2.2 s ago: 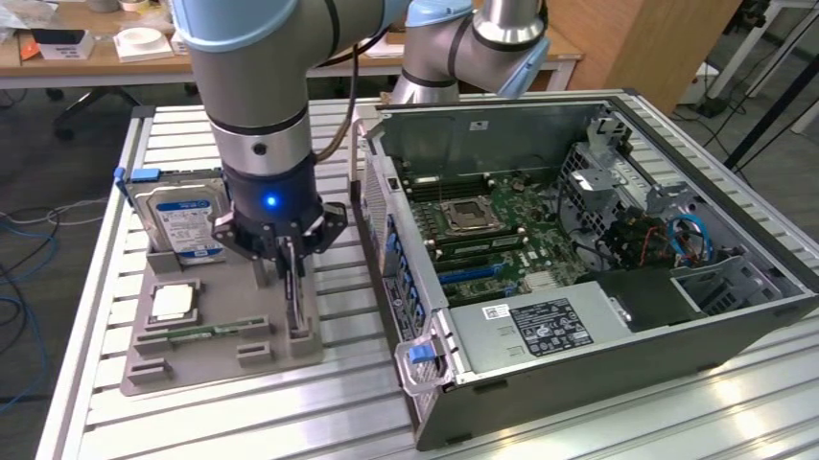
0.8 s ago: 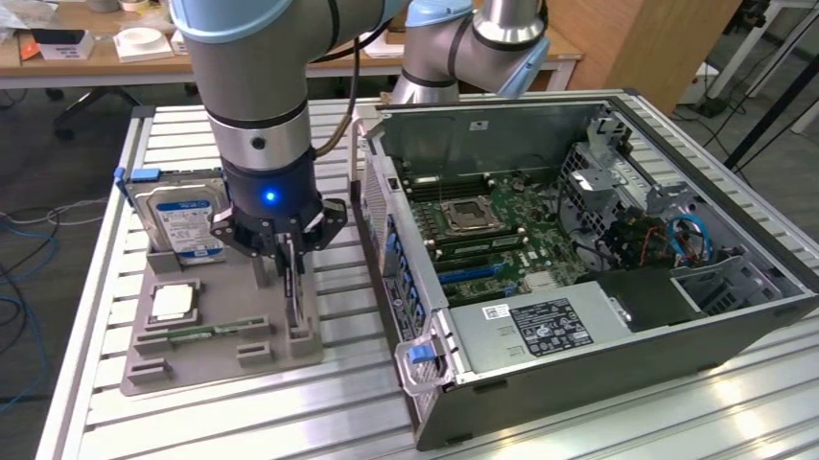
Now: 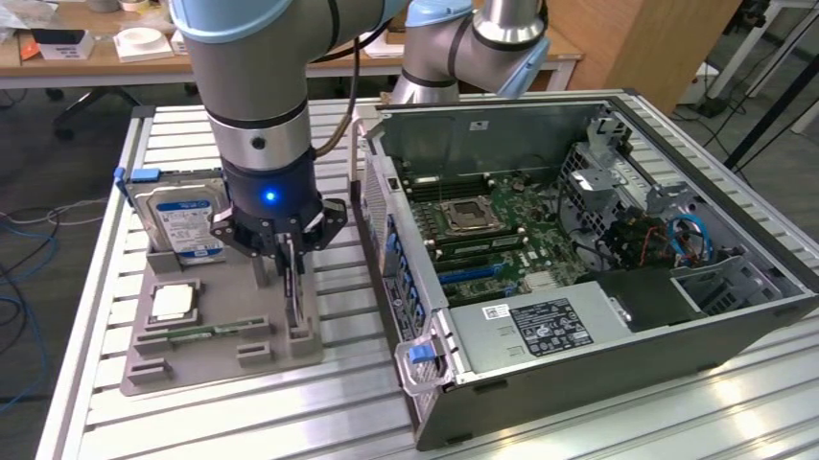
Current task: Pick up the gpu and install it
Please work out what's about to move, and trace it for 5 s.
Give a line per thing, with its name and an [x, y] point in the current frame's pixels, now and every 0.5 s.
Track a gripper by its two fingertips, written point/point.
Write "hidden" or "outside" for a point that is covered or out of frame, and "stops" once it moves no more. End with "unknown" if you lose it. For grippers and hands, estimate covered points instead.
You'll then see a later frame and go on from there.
graphics card: [292, 272] [291, 268] [289, 264] [289, 262] [289, 262] [289, 261] [289, 259] [289, 258] stops
gripper: [298, 270]/[284, 272] [298, 267]/[284, 269] [297, 262]/[283, 263] [297, 260]/[282, 262] [297, 260]/[282, 262] [297, 259]/[282, 261] [297, 258]/[282, 260] [296, 257]/[282, 258] [296, 255]/[281, 256] stops

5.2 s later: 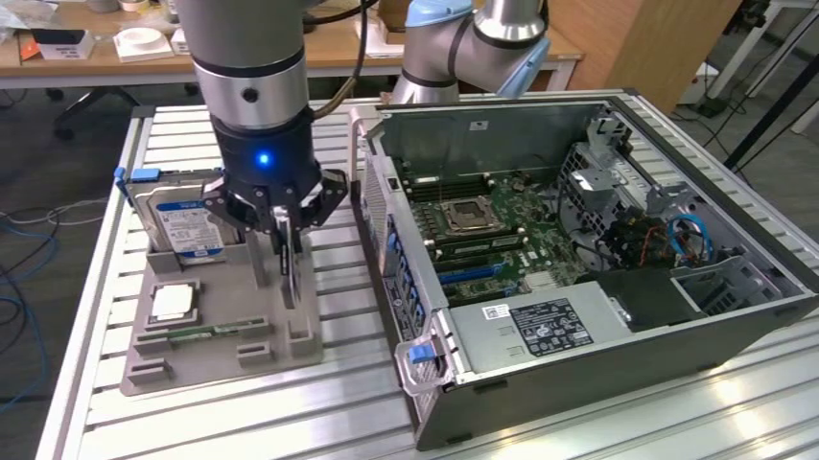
graphics card: [287, 250] [287, 246] [287, 242] [287, 238] [287, 236] [286, 233] [285, 230] [285, 227] [284, 224] [284, 220] [284, 216]
gripper: [295, 249]/[280, 250] [297, 243]/[281, 244] [297, 240]/[281, 241] [296, 237]/[281, 238] [296, 234]/[280, 236] [296, 232]/[280, 233] [295, 229]/[279, 231] [295, 227]/[279, 228] [295, 224]/[278, 225] stops

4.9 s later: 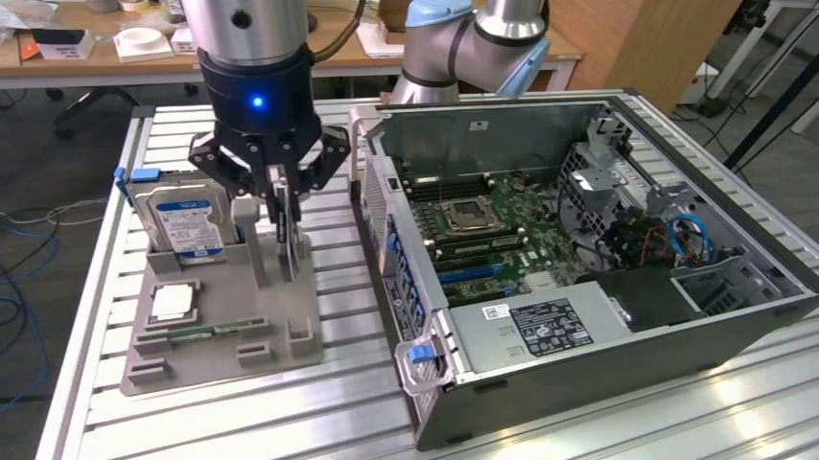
graphics card: [284, 217] [283, 213] [282, 209] [282, 205] [282, 200] [281, 196] [280, 192] [280, 189] [279, 185] [278, 181] [278, 178]
gripper: [294, 218]/[278, 219] [294, 215]/[277, 216] [293, 211]/[276, 212] [293, 206]/[276, 207] [292, 202]/[275, 203] [292, 198]/[274, 200] [291, 195]/[274, 196] [291, 191]/[273, 193] [290, 188]/[273, 189] [290, 184]/[272, 185] [289, 179]/[271, 180]

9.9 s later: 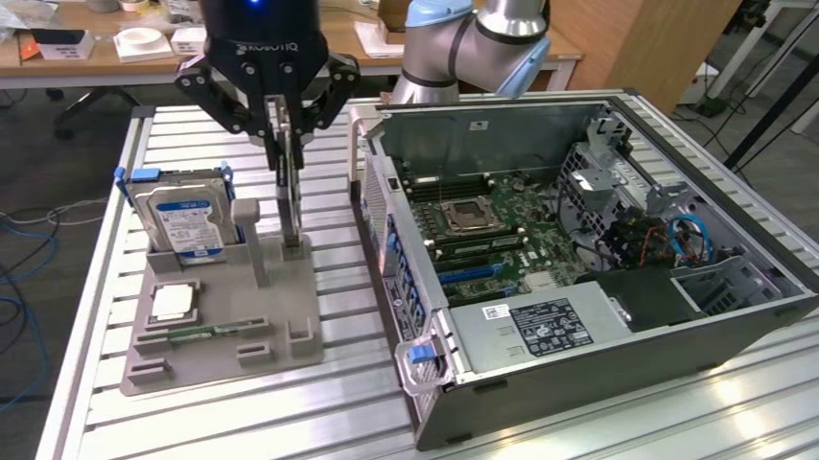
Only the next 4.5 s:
graphics card: [284, 164] [289, 163] [293, 162] [297, 162] [300, 161] [303, 161] [307, 161] [312, 160] [317, 160] [322, 158]
gripper: [296, 166]/[277, 167] [300, 165]/[282, 166] [304, 165]/[286, 166] [308, 164]/[290, 165] [310, 164]/[292, 165] [313, 164]/[295, 165] [317, 163]/[299, 164] [321, 163]/[304, 164] [326, 162]/[308, 163] [331, 162]/[313, 163]

